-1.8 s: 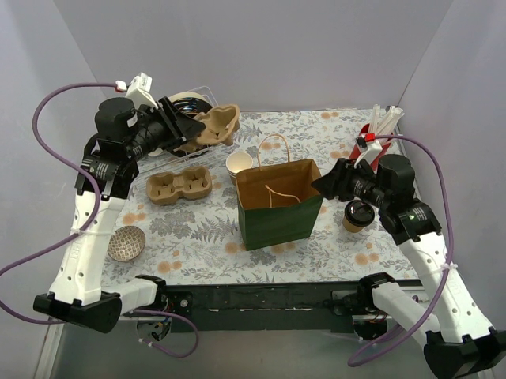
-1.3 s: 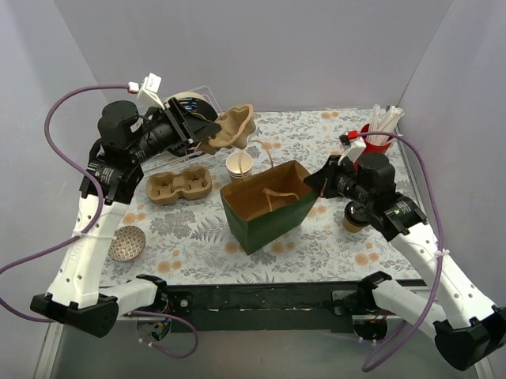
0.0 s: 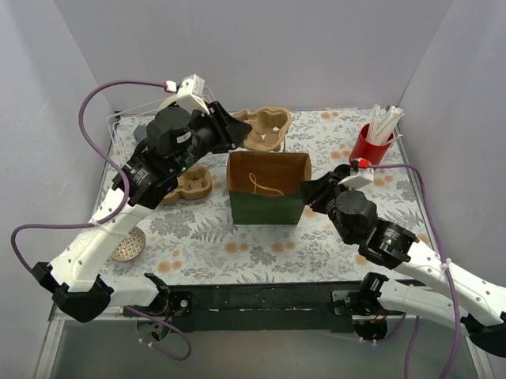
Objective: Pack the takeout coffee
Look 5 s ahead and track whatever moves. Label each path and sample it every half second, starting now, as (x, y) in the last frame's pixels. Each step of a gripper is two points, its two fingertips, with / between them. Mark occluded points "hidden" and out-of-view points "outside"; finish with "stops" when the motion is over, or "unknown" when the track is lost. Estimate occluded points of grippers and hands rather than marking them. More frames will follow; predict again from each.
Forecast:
brown pulp cup carrier: (259, 129) (244, 138) (234, 138) (243, 142) (248, 141) (258, 133) (268, 121) (258, 126) (257, 134) (264, 151) (268, 167)
green paper bag: (268, 188) (270, 186) (269, 182) (269, 184) (270, 184) (274, 182) (264, 178) (259, 195) (260, 201) stops
robot's left gripper: (242, 126)/(250, 125) (223, 137)/(231, 135) (215, 139)/(222, 135) (222, 146)/(230, 142) (228, 140)/(236, 137) (238, 132)/(247, 130) (253, 118)/(261, 116) (236, 123)/(244, 121) (237, 127)/(246, 127) (249, 143)/(257, 144) (255, 159)/(262, 161)
robot's right gripper: (301, 182)/(310, 184) (298, 114)/(314, 109) (296, 131)/(308, 119) (290, 148)/(297, 137) (292, 147)/(297, 139) (294, 149)/(294, 149) (285, 146)/(285, 146) (281, 175)/(286, 173) (283, 172)/(290, 167) (284, 181)/(288, 178) (287, 182)/(287, 182)

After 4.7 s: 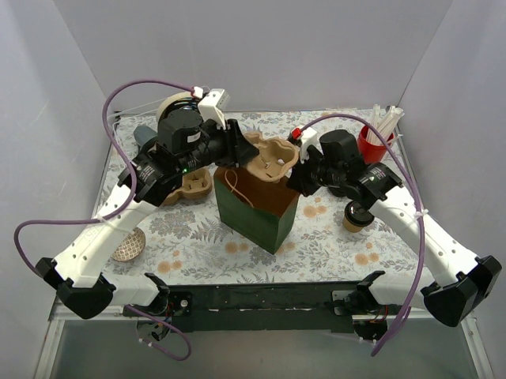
brown pulp cup carrier: (266, 157) (266, 169) (261, 175) (258, 181) (260, 181) (256, 181) (255, 179) (258, 177) (261, 178) stops
green paper bag: (257, 205) (258, 203) (260, 199) (263, 192) (267, 187) (262, 187) (261, 187) (263, 189) (264, 192) stops
robot's left gripper: (251, 148)/(258, 150) (255, 164)/(262, 167) (245, 164)/(253, 167) (245, 172)/(252, 176) (247, 169)/(255, 172) (240, 166)/(248, 170) (240, 162)/(248, 166) (244, 161)/(251, 166) (248, 167)/(255, 171) stops
robot's right gripper: (287, 184)/(287, 184) (287, 182)/(287, 182) (287, 181)/(287, 181) (285, 179)/(285, 179) (282, 180)/(282, 180) (276, 185)/(276, 185) (273, 187)/(273, 187) (278, 183)/(278, 183) (282, 180)/(282, 180) (285, 179)/(285, 179) (287, 170)/(291, 168)

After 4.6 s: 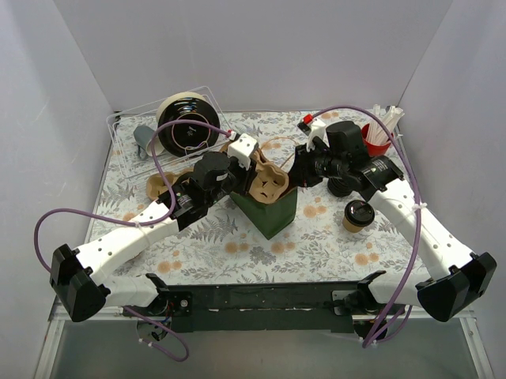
green paper bag: (263, 193) (262, 195) (262, 195) (263, 195) (265, 192) (267, 189) (266, 185) (279, 165) (282, 169) (275, 184) (274, 183)
robot's left gripper: (248, 168)/(255, 172) (249, 166)/(256, 171) (249, 167)/(256, 172) (249, 168)/(256, 173) (246, 176)/(252, 181) (253, 175)/(260, 180) (255, 176)/(262, 180) (258, 163)/(265, 167) (255, 164)/(262, 168) (249, 161)/(256, 165) (248, 171)/(255, 176)
robot's right gripper: (285, 178)/(287, 177) (287, 168)/(292, 166) (285, 158)/(295, 159) (284, 155)/(284, 155) (283, 150)/(283, 150) (281, 164)/(281, 164) (283, 159)/(283, 159) (282, 158)/(282, 158) (286, 166)/(286, 166) (288, 161)/(288, 161) (284, 188)/(284, 188)

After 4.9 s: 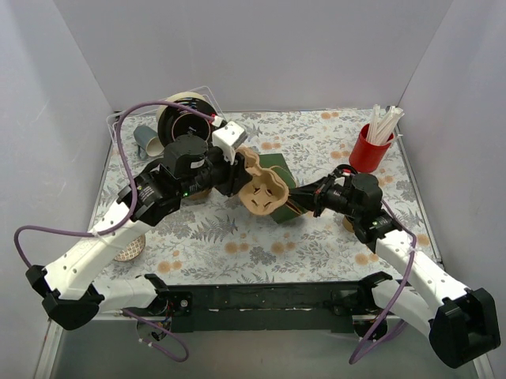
brown pulp cup carrier: (259, 183) (271, 163) (282, 153) (296, 136) (299, 129) (290, 140) (288, 148) (287, 156) (286, 160) (284, 165) (286, 168)
green paper bag: (272, 186) (278, 173) (284, 171) (285, 173) (285, 176) (284, 177) (283, 178) stops
robot's left gripper: (245, 171)/(252, 176) (256, 147)/(263, 152) (263, 138)/(270, 143) (280, 114)/(287, 120) (290, 109)/(296, 115) (275, 122)/(281, 128) (276, 132)/(282, 138) (275, 140)/(280, 146) (273, 145)/(279, 150) (270, 158)/(276, 162) (274, 162)/(280, 165)
robot's right gripper: (285, 191)/(285, 191) (299, 151)/(299, 155) (307, 129)/(313, 136) (317, 142)/(325, 146) (319, 150)/(328, 154) (318, 152)/(327, 154) (312, 160)/(319, 161) (317, 161)/(317, 161) stops

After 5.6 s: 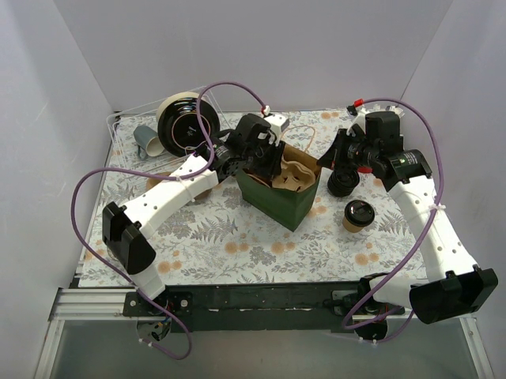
brown pulp cup carrier: (287, 174) (276, 176) (278, 180) (276, 187) (273, 194) (270, 200) (270, 201) (273, 199) (272, 195) (277, 185) (280, 186)
green paper bag: (279, 185) (283, 179) (285, 177) (279, 182) (272, 189) (267, 194) (267, 194) (274, 190) (277, 191) (282, 181) (285, 177)
robot's left gripper: (274, 170)/(281, 173) (267, 148)/(289, 157) (247, 120)/(275, 127) (239, 126)/(262, 134) (226, 131)/(250, 139) (219, 157)/(242, 171) (233, 170)/(235, 171) (242, 175)/(243, 176) (242, 177)/(243, 178) (248, 167)/(249, 168) (250, 170)/(252, 171)
robot's right gripper: (318, 162)/(318, 162) (319, 161)/(319, 161) (319, 164)/(319, 164) (313, 174)/(313, 174) (309, 178)/(309, 178) (305, 184)/(305, 184) (306, 183)/(306, 183) (309, 168)/(309, 168) (314, 172)/(314, 172) (315, 167)/(315, 167) (316, 153)/(316, 153)

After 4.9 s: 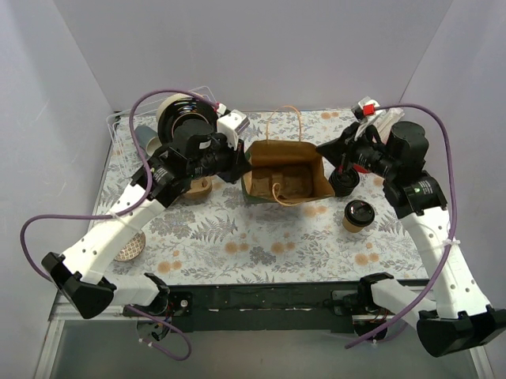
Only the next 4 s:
brown pulp cup carrier: (281, 182) (274, 204) (274, 208) hidden hidden hidden hidden hidden hidden
green paper bag: (286, 172) (281, 197) (280, 196) (282, 187) (283, 184) (282, 187) stops
robot's left gripper: (252, 167)/(253, 167) (245, 188)/(246, 188) (240, 181)/(242, 181) (230, 177)/(247, 180) (230, 144)/(250, 146) (234, 156)/(252, 158) (243, 141)/(261, 150) (256, 138)/(266, 154) (262, 139)/(268, 154)
robot's right gripper: (316, 147)/(316, 147) (324, 151)/(333, 151) (347, 176)/(366, 180) (351, 184)/(369, 188) (348, 184)/(366, 187) (348, 182)/(366, 185) (350, 183)/(367, 184) (347, 191)/(363, 190) (346, 196)/(362, 194)

